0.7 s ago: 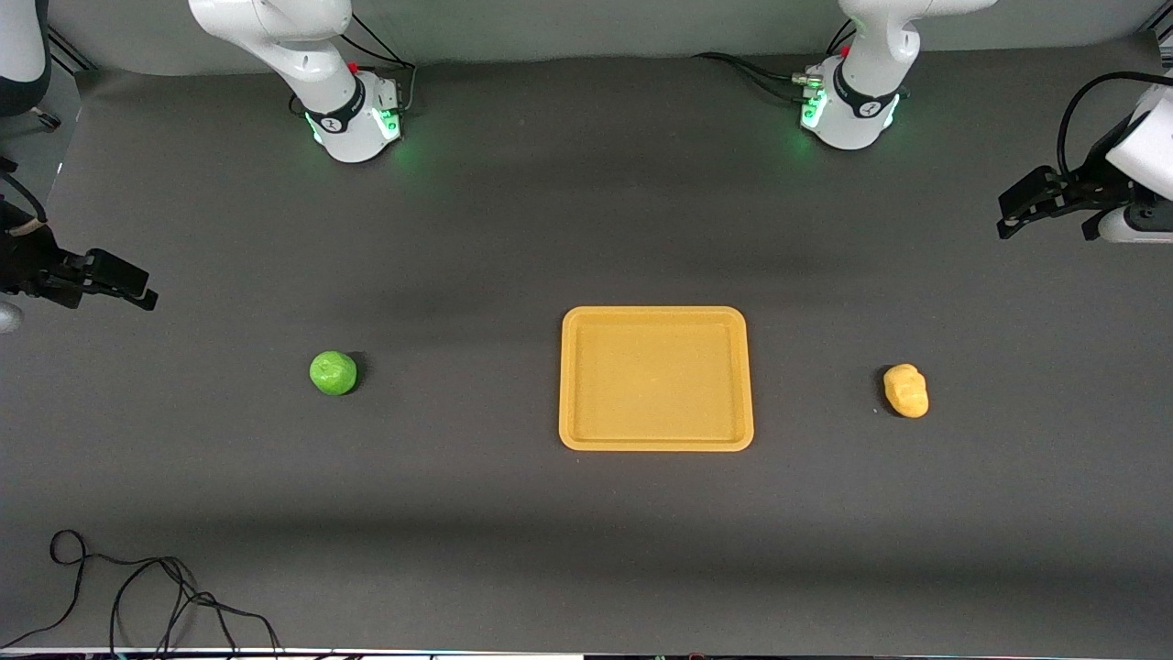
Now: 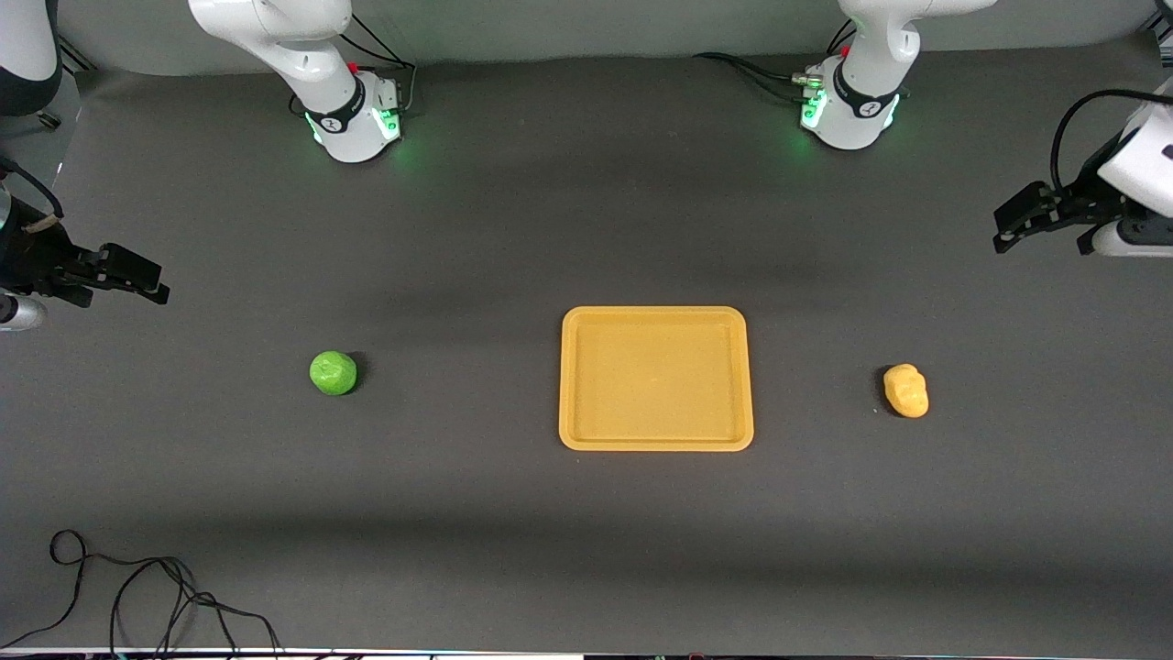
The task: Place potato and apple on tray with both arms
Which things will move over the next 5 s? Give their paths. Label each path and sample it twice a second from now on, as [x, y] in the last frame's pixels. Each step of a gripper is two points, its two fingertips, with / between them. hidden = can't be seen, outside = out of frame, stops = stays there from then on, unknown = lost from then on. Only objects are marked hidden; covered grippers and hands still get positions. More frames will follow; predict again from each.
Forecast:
green apple: [332, 372] [332, 372] [332, 372] [332, 372] [332, 372] [329, 373] [324, 373] [320, 374] [342, 377] [379, 379] [472, 379]
robot's left gripper: [1000, 246]/[1077, 247] [950, 334]/[1016, 335] [907, 388]/[961, 387] [879, 394]/[929, 395] [887, 396]/[920, 397] [903, 369]/[938, 369] [800, 327]/[839, 327] [723, 346]/[757, 344] [703, 361]/[735, 360] [693, 367]/[730, 365] [722, 359]/[777, 358]
robot's right gripper: [94, 301]/[165, 299] [102, 301]/[173, 297] [145, 314]/[212, 307] [216, 346]/[274, 340] [282, 356]/[332, 350] [306, 371]/[352, 366] [318, 378]/[355, 375] [303, 374]/[345, 371] [331, 376]/[375, 375] [347, 377]/[391, 376] [429, 360]/[473, 363]

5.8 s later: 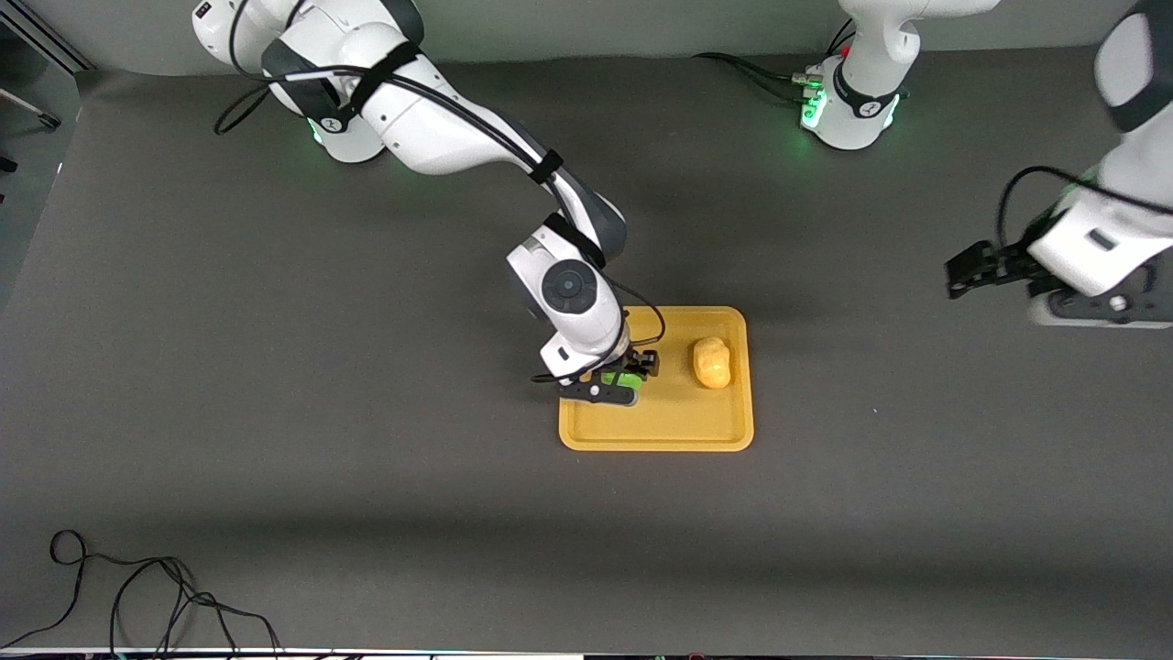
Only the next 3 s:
robot's left gripper: [952, 292]/[1025, 294] [1004, 277]/[1080, 281] [1022, 257]/[1102, 261] [1033, 231]/[1116, 234] [1043, 217]/[1124, 218] [1041, 220]/[1122, 220] [1021, 214]/[1104, 215]
robot's right gripper: [604, 372]/[642, 376] [609, 371]/[652, 376] [592, 381]/[642, 386] [432, 375]/[490, 380] [295, 343]/[356, 351] [164, 277]/[235, 284] [130, 260]/[197, 270]

